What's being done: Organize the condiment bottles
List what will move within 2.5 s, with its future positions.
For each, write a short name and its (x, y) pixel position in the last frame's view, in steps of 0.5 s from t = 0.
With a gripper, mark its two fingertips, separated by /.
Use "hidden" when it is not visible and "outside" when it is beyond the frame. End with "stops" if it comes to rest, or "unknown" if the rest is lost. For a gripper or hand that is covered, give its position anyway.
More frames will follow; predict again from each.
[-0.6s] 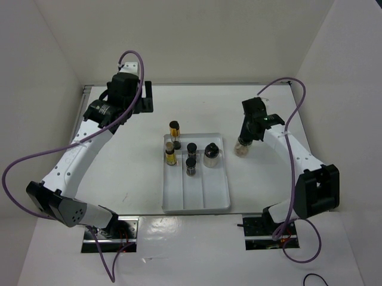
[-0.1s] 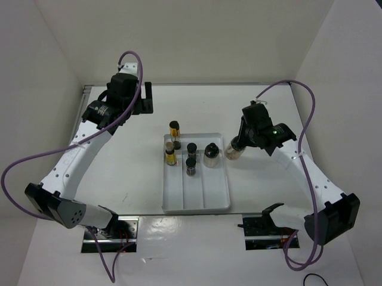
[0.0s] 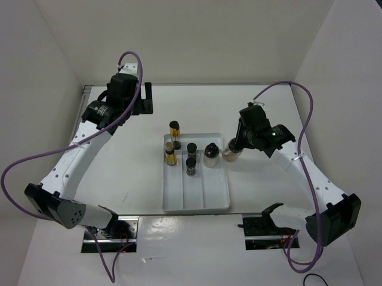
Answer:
clear spice jar with black cap: (232, 150) (225, 159) (218, 169) (214, 172) (214, 171) (211, 170)
robot's left gripper: (125, 104)/(149, 104) (121, 108)/(145, 108) stops
robot's right gripper: (236, 141)/(242, 142) (230, 155)/(237, 156) (222, 160)/(228, 160) (215, 163)/(221, 163) (214, 160)/(220, 160) (204, 160)/(224, 159)

